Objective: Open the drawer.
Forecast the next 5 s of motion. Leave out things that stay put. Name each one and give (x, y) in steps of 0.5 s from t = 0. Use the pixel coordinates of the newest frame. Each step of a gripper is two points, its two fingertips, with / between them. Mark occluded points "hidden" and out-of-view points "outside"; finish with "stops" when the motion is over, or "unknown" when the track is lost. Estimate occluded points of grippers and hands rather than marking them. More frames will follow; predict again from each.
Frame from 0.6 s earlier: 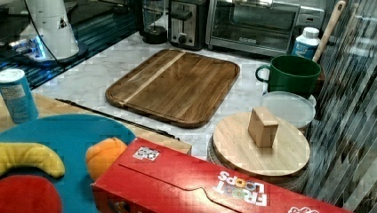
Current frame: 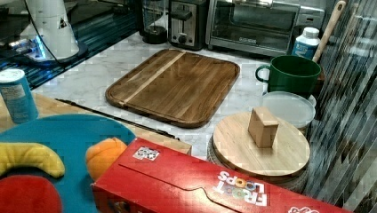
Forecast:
black robot gripper: outside outside outside (146, 44)/(172, 34) (142, 68)/(167, 56) (138, 93)/(162, 78) (134, 117)/(157, 99) (129, 123)/(152, 108) (125, 125)/(149, 112) (120, 125)/(147, 115) (119, 125)/(147, 114)

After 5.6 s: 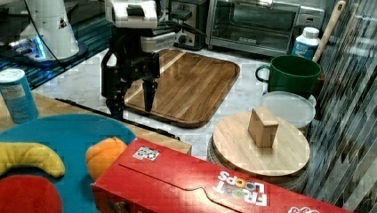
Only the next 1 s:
wooden drawer with black handle: (117, 120) (123, 115) (129, 108)
black robot gripper: (118, 124)/(148, 112) (132, 115)/(160, 103) (154, 99)/(179, 92)

